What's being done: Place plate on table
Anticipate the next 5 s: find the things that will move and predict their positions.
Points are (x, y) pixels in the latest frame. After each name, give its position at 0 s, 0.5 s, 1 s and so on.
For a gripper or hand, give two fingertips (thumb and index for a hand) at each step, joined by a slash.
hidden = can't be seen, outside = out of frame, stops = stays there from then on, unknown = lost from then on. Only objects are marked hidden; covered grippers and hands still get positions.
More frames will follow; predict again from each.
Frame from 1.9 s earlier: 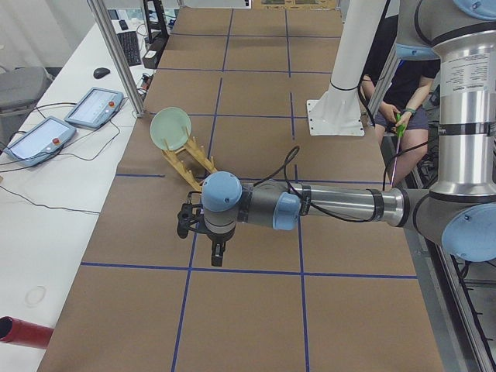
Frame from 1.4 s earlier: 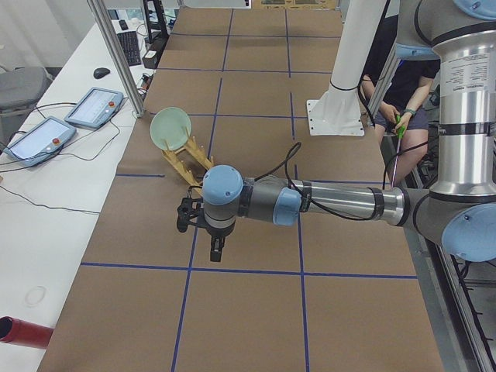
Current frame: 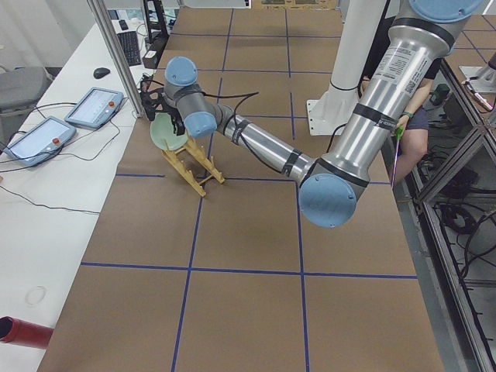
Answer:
pale green plate: (171, 129) (171, 129) (171, 129) (171, 129) (169, 128) (167, 127) (165, 121) (164, 110) (181, 104) (209, 101) (250, 120)
black gripper: (180, 134)/(181, 129) (183, 125)/(184, 120) (178, 126)/(181, 121) (175, 124)/(177, 120) (173, 122)/(175, 119) (172, 121)/(174, 119) (169, 113)/(171, 111) (166, 100)/(168, 97) (182, 91)/(183, 88) (208, 85)/(208, 82) (250, 104)/(251, 101)
human hand on the right: (396, 128)/(398, 136) (393, 122)/(393, 132) (391, 121)/(391, 132) (392, 123)/(393, 133) (393, 122)/(394, 131) (393, 120)/(394, 128) stops

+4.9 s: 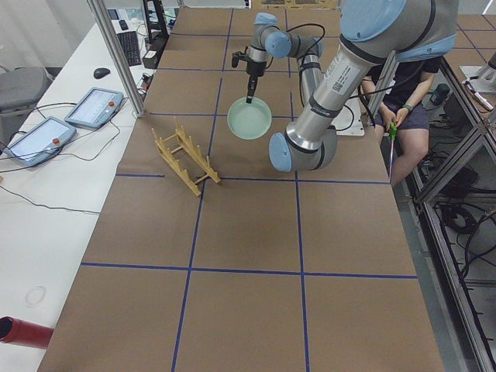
pale green plate: (249, 119) (256, 124) (263, 130) stops
black gripper: (249, 103)/(250, 100) (257, 110)/(257, 107) (265, 118)/(265, 115) (259, 114)/(260, 111) (241, 102)/(243, 99) (218, 120)/(218, 117) (193, 156)/(189, 152) (167, 192)/(160, 187) (182, 240)/(180, 234) (202, 288)/(205, 282) (203, 285)/(205, 279)

